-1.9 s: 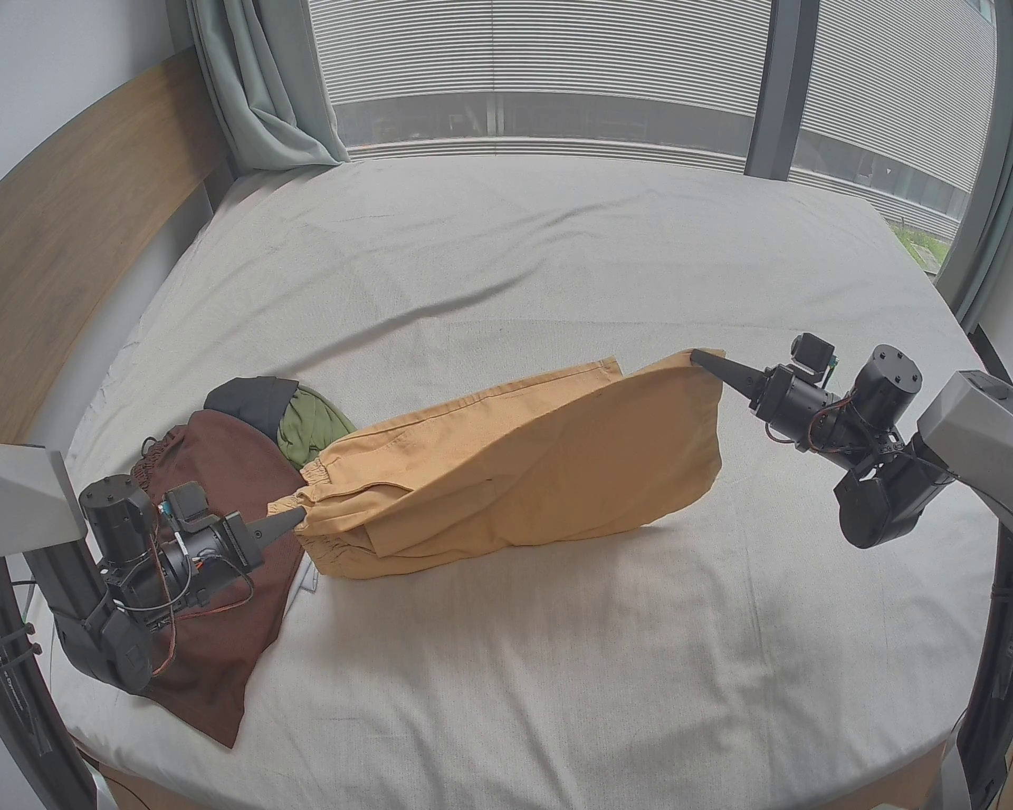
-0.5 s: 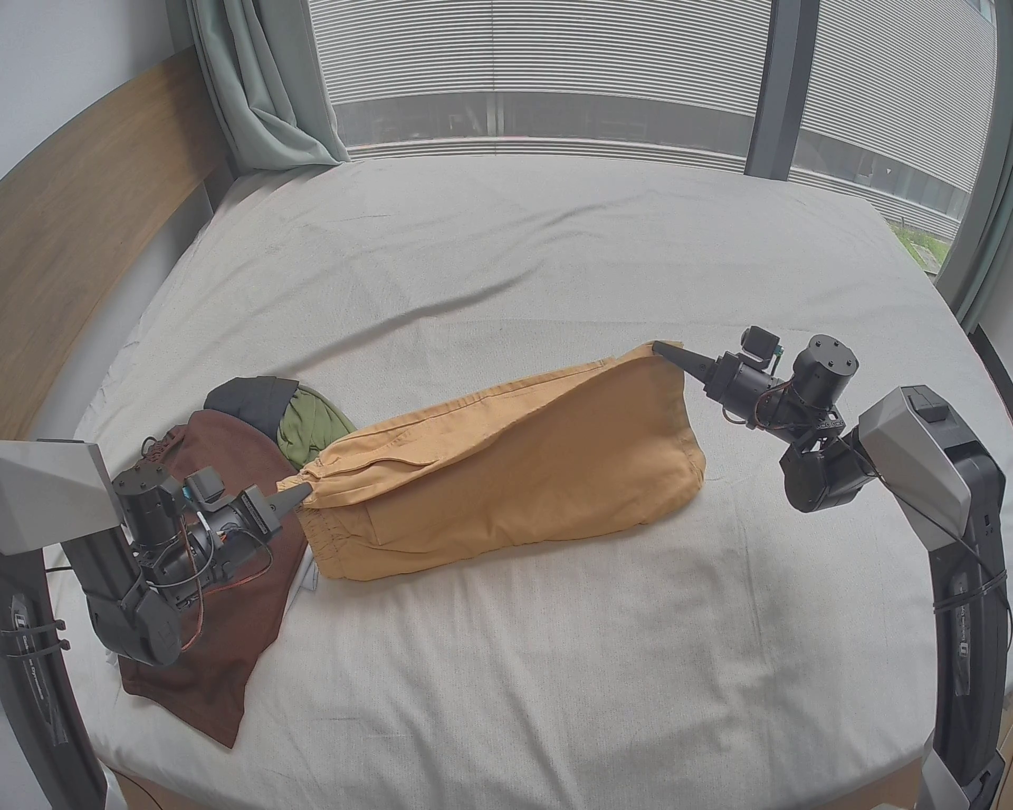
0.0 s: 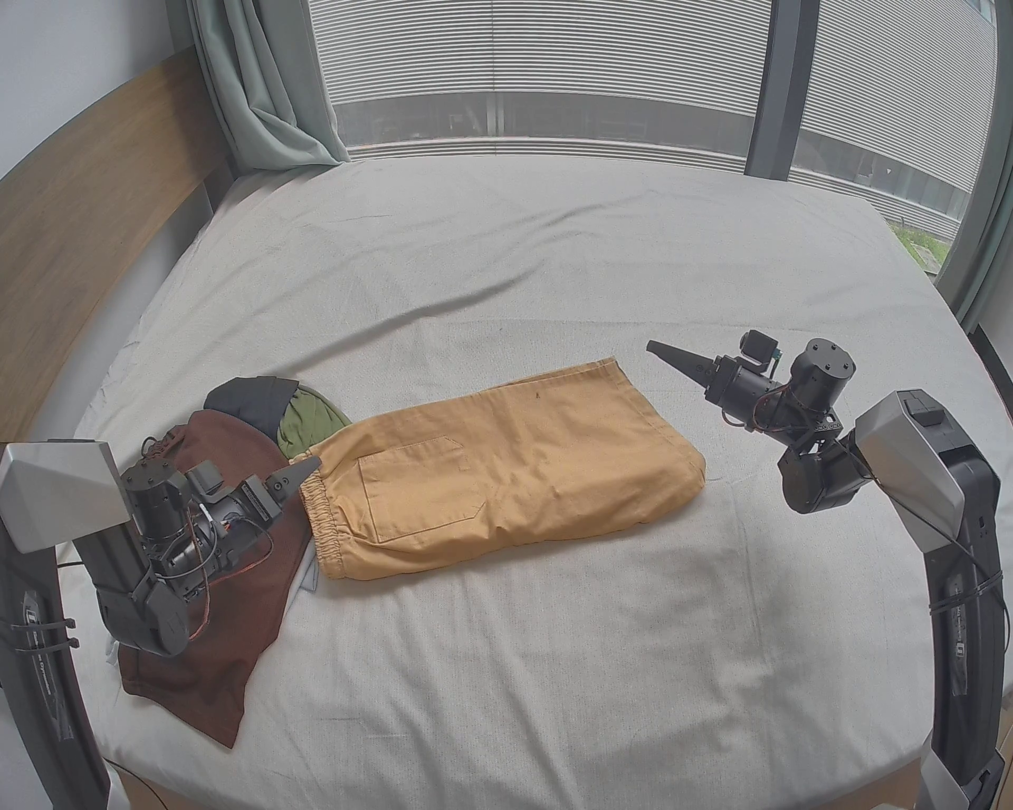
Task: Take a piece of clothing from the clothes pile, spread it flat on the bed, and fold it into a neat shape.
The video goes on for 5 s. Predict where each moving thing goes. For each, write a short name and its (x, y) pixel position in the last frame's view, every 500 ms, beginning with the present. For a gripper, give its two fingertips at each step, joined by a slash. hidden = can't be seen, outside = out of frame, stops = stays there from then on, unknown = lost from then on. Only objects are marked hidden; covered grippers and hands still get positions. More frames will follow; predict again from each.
tan shorts: (499, 471) (499, 471) (499, 471) (499, 471) (499, 471) (499, 471) (499, 471) (499, 471) (499, 471) (507, 481) (526, 505)
robot's left gripper: (287, 493)/(320, 464) (285, 487)/(318, 458) (302, 487)/(340, 463) (312, 495)/(362, 491) (303, 492)/(360, 501) stops
robot's right gripper: (651, 345)/(663, 352) (644, 382)/(661, 384) (638, 434)/(666, 432) (625, 466)/(663, 467) (622, 493)/(666, 495) (618, 517)/(662, 519) (604, 510)/(647, 519) (575, 495)/(614, 511) (571, 497)/(603, 513) (587, 516)/(589, 517) (612, 543)/(615, 544)

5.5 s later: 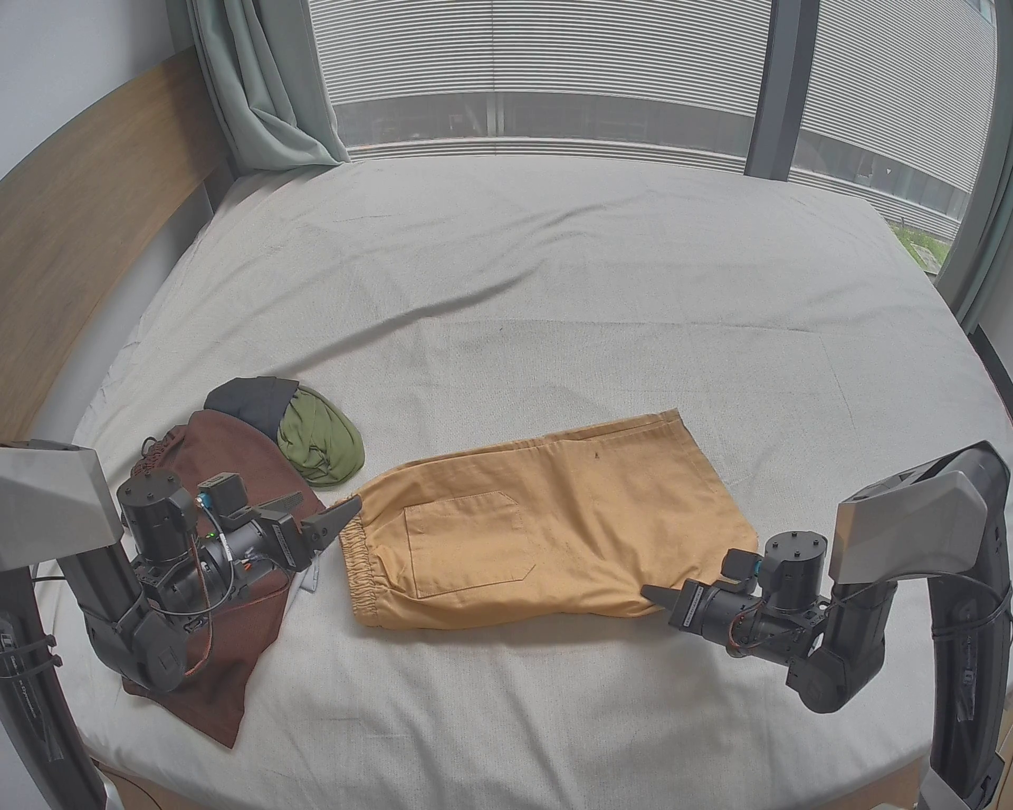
robot's left gripper: (303, 498)/(359, 503) (313, 509)/(367, 517) (320, 513)/(370, 522) (322, 527)/(371, 537) (318, 527)/(366, 536) (329, 550)/(371, 546) (343, 587)/(386, 583) (358, 596)/(400, 588) (377, 576)/(418, 552) (392, 570)/(408, 560) (390, 561)/(394, 558)
robot's right gripper: (645, 587)/(648, 588) (647, 592)/(657, 595) (620, 628)/(669, 632) (603, 588)/(649, 588) (625, 531)/(663, 539) (657, 506)/(691, 518) (661, 505)/(695, 518) (660, 509)/(694, 521) (659, 512)/(693, 524) (657, 517)/(691, 528) (654, 534)/(690, 546)

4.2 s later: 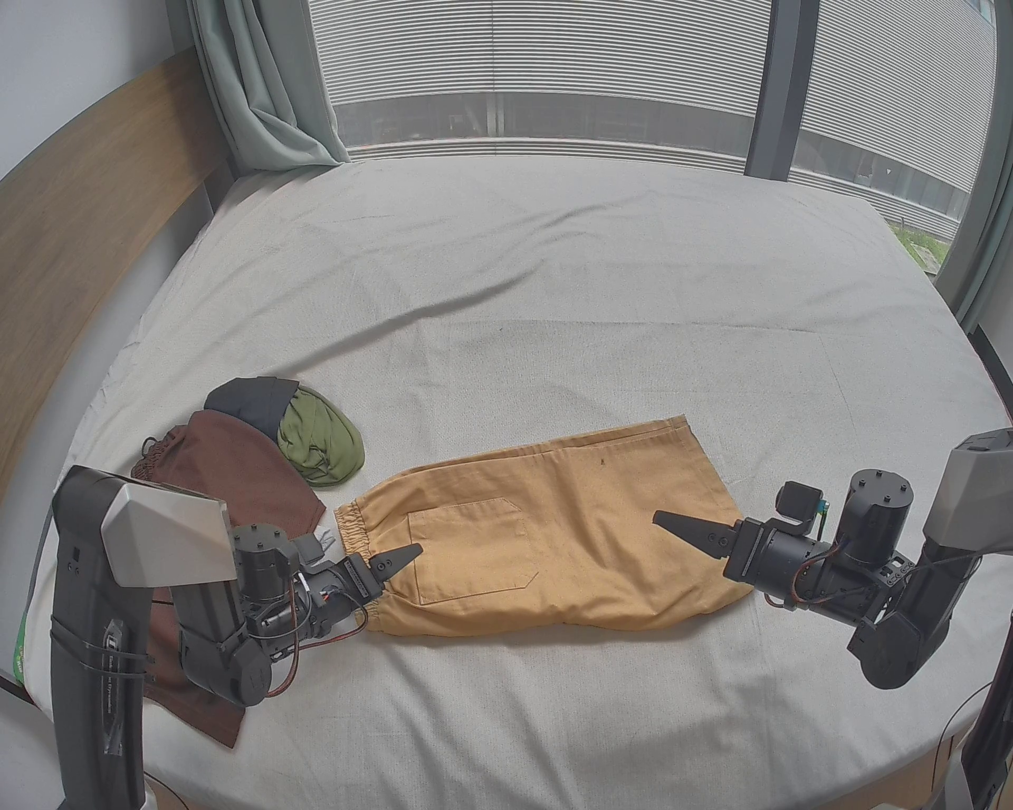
tan shorts: (551, 536) (544, 536) (536, 535) (519, 538) (492, 544) (489, 547) (510, 545) (534, 543) (549, 543) (560, 543) (569, 545)
robot's left gripper: (380, 576)/(421, 552) (394, 567)/(399, 564) (380, 552)/(384, 549) (360, 542)/(364, 540) (334, 541)/(337, 538) (325, 537)/(328, 535) (382, 510)/(387, 508) (438, 500)/(443, 498) (479, 499)/(484, 497) (510, 497)/(515, 494) (558, 517)/(563, 514)
robot's right gripper: (658, 514)/(692, 526) (655, 522)/(689, 533) (657, 540)/(693, 554) (653, 552)/(690, 566) (642, 557)/(680, 568) (629, 557)/(667, 564) (634, 547)/(671, 554) (638, 539)/(675, 547) (638, 538)/(675, 546) (640, 534)/(676, 543) (647, 522)/(683, 533)

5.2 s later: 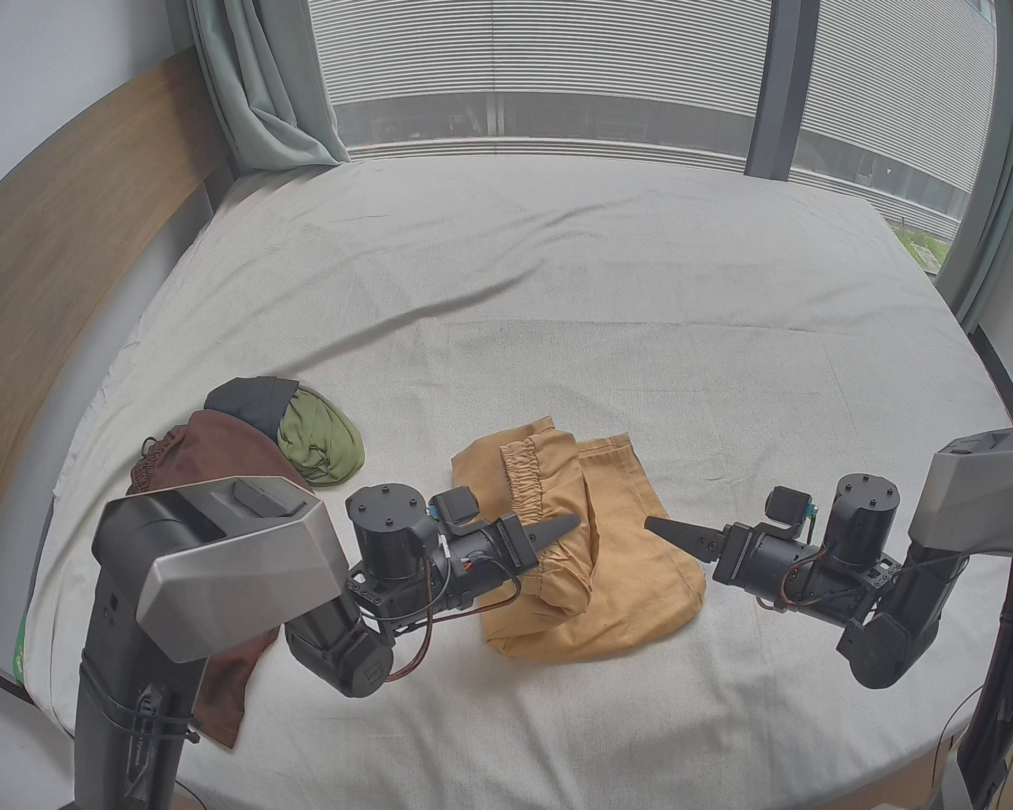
robot's left gripper: (573, 524)/(578, 521) (559, 530)/(600, 509) (519, 520)/(562, 501) (467, 536)/(516, 528) (403, 535)/(454, 537) (395, 536)/(447, 542) (387, 541)/(442, 575) (376, 533)/(430, 571) stops
robot's right gripper: (649, 519)/(684, 530) (650, 518)/(685, 529) (648, 524)/(684, 535) (631, 541)/(668, 552) (625, 573)/(664, 582) (623, 585)/(663, 595) (644, 567)/(685, 570) (666, 565)/(707, 568) (647, 594)/(690, 594) (608, 581)/(649, 586) (623, 584)/(630, 585)

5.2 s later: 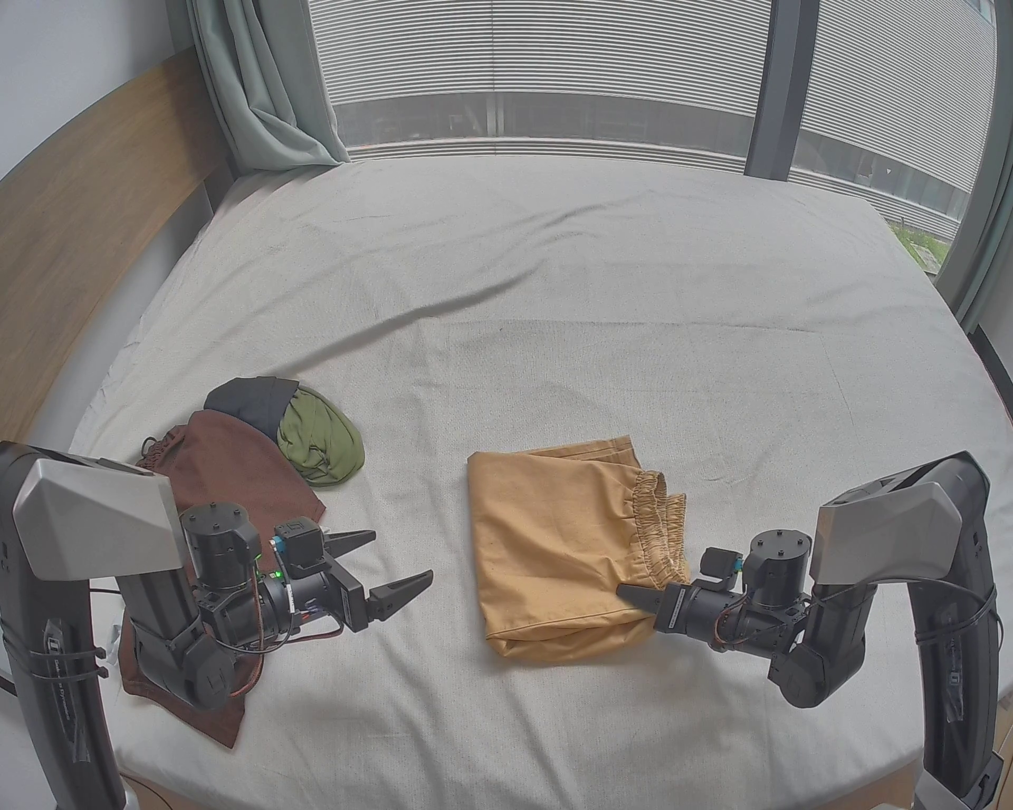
tan shorts: (575, 551) (567, 537) (564, 519) (562, 467) (560, 424) (558, 420) (561, 405) (564, 370) (564, 377) (564, 408) (564, 440)
robot's right gripper: (619, 587)/(626, 587) (603, 556)/(610, 556) (598, 508)/(604, 508) (598, 449)/(603, 449) (604, 358)/(608, 361) (592, 398)/(596, 400) (600, 360)/(603, 363) (594, 317)/(598, 320) (591, 364)/(594, 367) (595, 453)/(599, 454) (587, 465)/(612, 471)

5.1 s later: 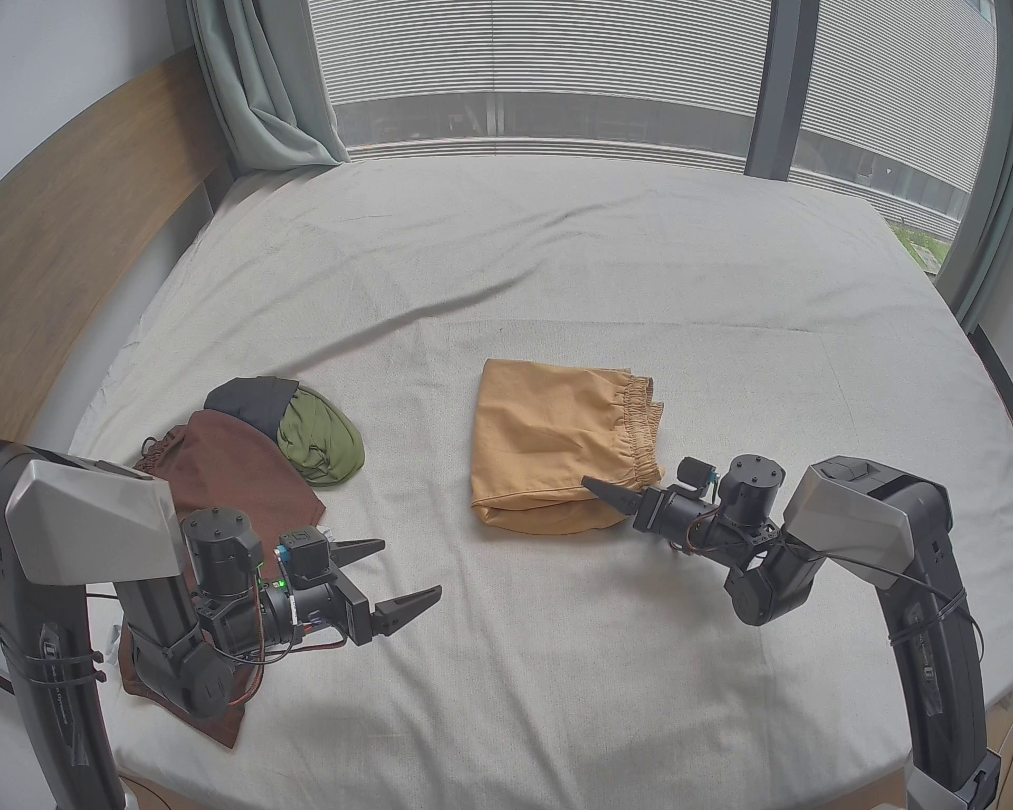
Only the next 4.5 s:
robot's left gripper: (385, 546)/(438, 592) (384, 544)/(437, 590) (385, 546)/(439, 591) (384, 545)/(437, 590) (384, 546)/(437, 591) (383, 543)/(436, 589) (368, 543)/(420, 605) (371, 584)/(409, 697) (312, 576)/(351, 735) (249, 592)/(305, 726)
robot's right gripper: (586, 479)/(617, 483) (582, 555)/(619, 545) (569, 470)/(600, 459) (570, 410)/(598, 410) (577, 458)/(606, 458) (591, 427)/(621, 427) (657, 483)/(698, 453) (788, 493)/(833, 444) (859, 577)/(898, 502) (916, 697)/(952, 598)

